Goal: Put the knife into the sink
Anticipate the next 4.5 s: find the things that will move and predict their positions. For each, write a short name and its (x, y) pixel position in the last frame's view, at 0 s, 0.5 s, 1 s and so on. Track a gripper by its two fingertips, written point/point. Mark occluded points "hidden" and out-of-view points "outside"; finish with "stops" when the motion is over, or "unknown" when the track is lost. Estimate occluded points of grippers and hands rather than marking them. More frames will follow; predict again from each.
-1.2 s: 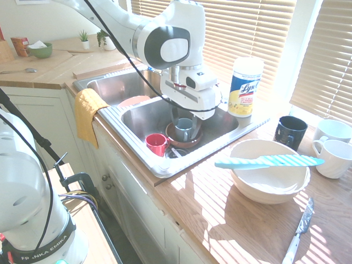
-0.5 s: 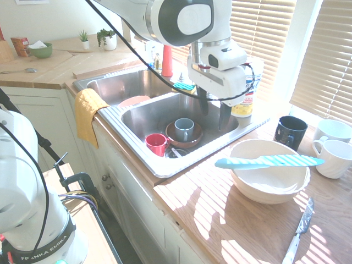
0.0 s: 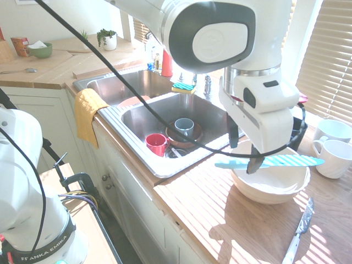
light blue knife: (269, 162) (269, 162) (269, 162) (269, 159) (268, 157) (260, 143) (222, 97) (182, 100) (188, 130) (189, 148)
gripper: (254, 171)/(237, 147) (262, 181)/(245, 157) (261, 172)/(244, 150) (256, 169)/(246, 154) (254, 166)/(248, 158) (257, 154)/(254, 150) (218, 100)/(214, 98) (182, 100)/(178, 100) (191, 138)/(187, 138) (188, 155)/(185, 154)

